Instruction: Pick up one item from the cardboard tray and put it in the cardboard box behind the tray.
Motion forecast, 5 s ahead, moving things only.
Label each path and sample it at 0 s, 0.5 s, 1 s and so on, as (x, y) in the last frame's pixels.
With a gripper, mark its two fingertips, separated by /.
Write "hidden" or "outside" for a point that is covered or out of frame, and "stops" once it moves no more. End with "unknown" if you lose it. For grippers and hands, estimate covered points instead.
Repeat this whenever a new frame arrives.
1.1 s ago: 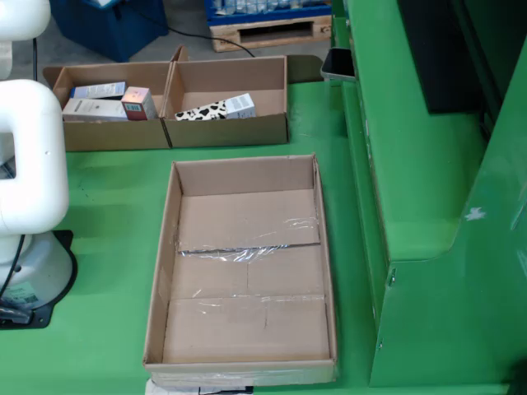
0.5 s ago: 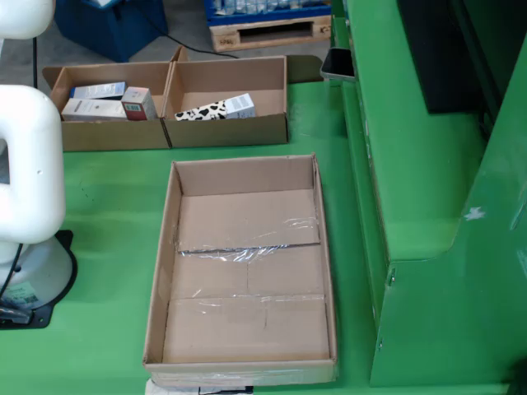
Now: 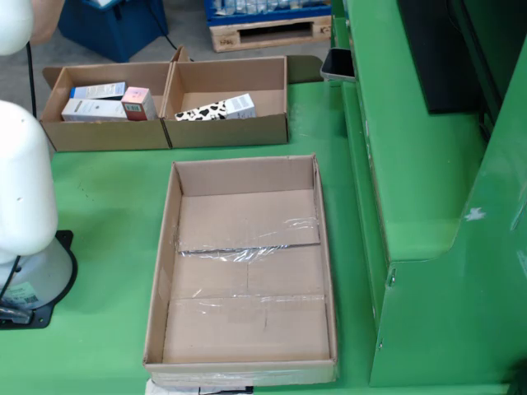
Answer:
robot's right gripper: outside outside outside outside outside (95, 45)/(163, 72) (96, 46)/(163, 73) (96, 46)/(163, 73) (96, 46)/(163, 73) (128, 55)/(184, 94) (167, 66)/(210, 120)

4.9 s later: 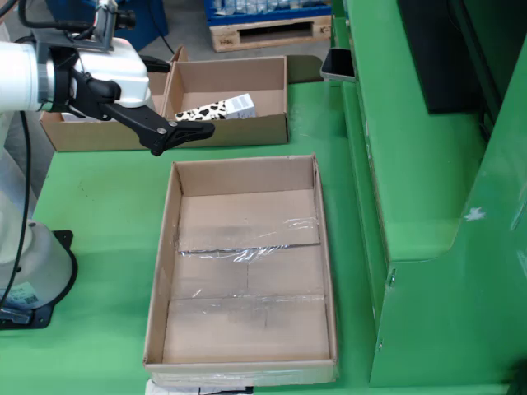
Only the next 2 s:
robot's right gripper: (162, 63)/(208, 115) (187, 80)/(225, 149) (205, 105)/(238, 181) (204, 114)/(233, 192) (187, 98)/(217, 177)

